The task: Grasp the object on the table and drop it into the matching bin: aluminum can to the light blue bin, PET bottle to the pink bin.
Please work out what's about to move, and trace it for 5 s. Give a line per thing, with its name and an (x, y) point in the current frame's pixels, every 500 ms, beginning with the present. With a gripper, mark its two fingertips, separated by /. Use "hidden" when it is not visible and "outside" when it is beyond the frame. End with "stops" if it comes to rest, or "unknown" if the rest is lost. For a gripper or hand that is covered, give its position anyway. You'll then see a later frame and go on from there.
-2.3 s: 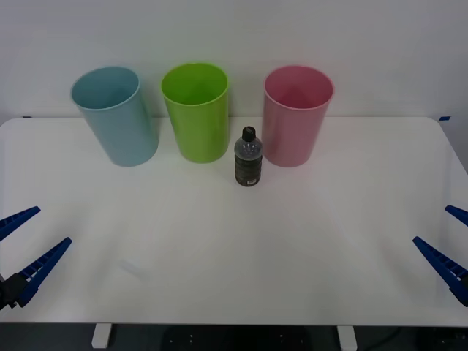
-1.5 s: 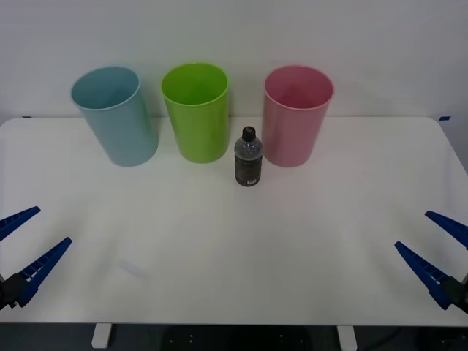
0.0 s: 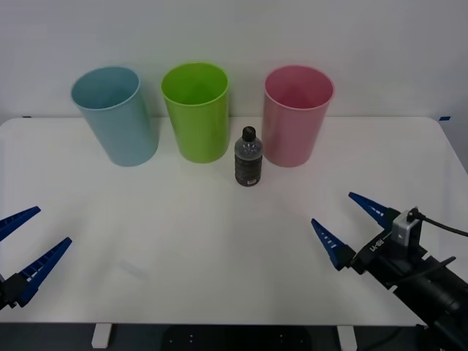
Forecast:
robot's right gripper: (314, 219)/(348, 196) (294, 212)/(330, 192) (273, 210)/(311, 192) (260, 202)/(300, 187) (252, 196)/(291, 182) (244, 191)/(282, 178) (237, 185)/(274, 173) (229, 179)/(266, 166) (229, 172)/(264, 159) (228, 167)/(263, 154) (241, 162)/(254, 157)

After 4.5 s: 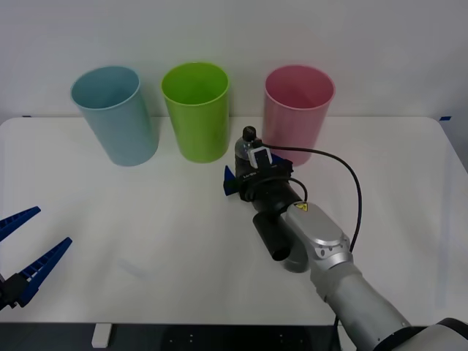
PET bottle with dark label and black cap: (248, 157) (250, 158) (256, 156) (270, 153) (289, 152) (307, 146) (318, 124) (322, 90) (321, 59) (319, 51) (317, 43)
robot's right gripper: (228, 167)/(263, 154) (240, 162)/(255, 157) (248, 158)/(255, 156) (262, 156)/(269, 154) (278, 152)/(285, 150) (293, 148)/(300, 146) (300, 126)/(307, 125) (300, 91)/(307, 90) (299, 62)/(306, 61) (304, 45)/(311, 44) (300, 42)/(307, 41)

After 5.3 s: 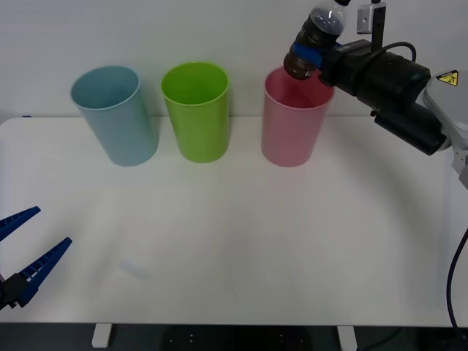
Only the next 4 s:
PET bottle with dark label and black cap: (316, 38) (309, 75) (301, 112) (298, 127) stops
robot's right gripper: (301, 42)/(307, 40) (291, 44)/(317, 37) (286, 44)/(321, 34) (287, 58)/(323, 46) (305, 90)/(336, 71) (326, 119)/(354, 95) (358, 157)/(381, 125) (390, 195)/(408, 161) (395, 216)/(413, 181)

